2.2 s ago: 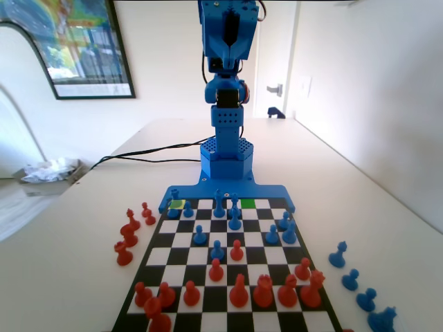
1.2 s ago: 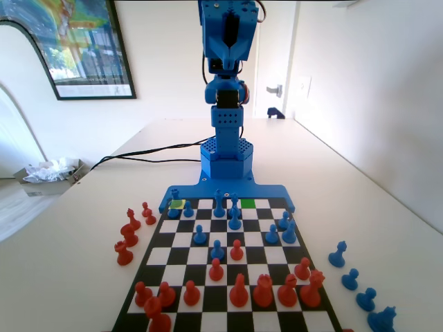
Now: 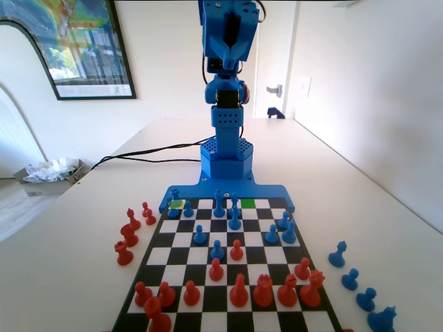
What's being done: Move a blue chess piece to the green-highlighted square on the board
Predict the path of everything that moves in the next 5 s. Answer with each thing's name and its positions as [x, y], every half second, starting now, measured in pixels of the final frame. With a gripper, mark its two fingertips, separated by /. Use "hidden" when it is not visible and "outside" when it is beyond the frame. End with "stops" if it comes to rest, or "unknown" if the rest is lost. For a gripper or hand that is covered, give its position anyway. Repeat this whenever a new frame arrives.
blue robot gripper: [226, 68]/[231, 68] [227, 61]/[233, 64] [217, 64]/[222, 66] [188, 109]/[193, 109] [168, 138]/[174, 138] [166, 154]/[176, 151] [163, 169]/[177, 165] [166, 180]/[182, 174] [166, 185]/[184, 178] [167, 194]/[184, 186] [167, 200]/[183, 192]

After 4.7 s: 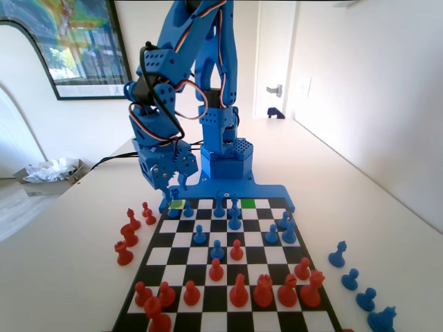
blue rook chess piece: [176, 199] [176, 198] [177, 198] [179, 192] [188, 175] [207, 164] [227, 169] [246, 175] [250, 181] [249, 189] [249, 196]
blue robot gripper: [169, 199]/[186, 190] [167, 200]/[182, 193] [173, 199]/[181, 194] [177, 192]/[182, 189] [186, 175]/[191, 172] [206, 165]/[210, 162] [227, 171]/[229, 166] [249, 177]/[248, 171] [253, 183]/[252, 178] [253, 190]/[251, 185] [253, 197]/[251, 192]

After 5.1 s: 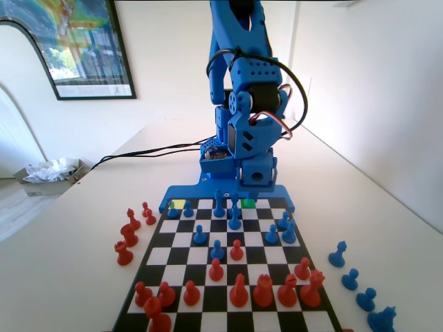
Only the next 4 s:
blue robot gripper: [253, 199]/[251, 193] [252, 199]/[251, 194] [252, 200]/[250, 192] [257, 189]/[254, 180] [267, 158]/[268, 152] [224, 112]/[248, 110] [227, 86]/[238, 85] [228, 73]/[233, 73] [227, 71]/[233, 71]

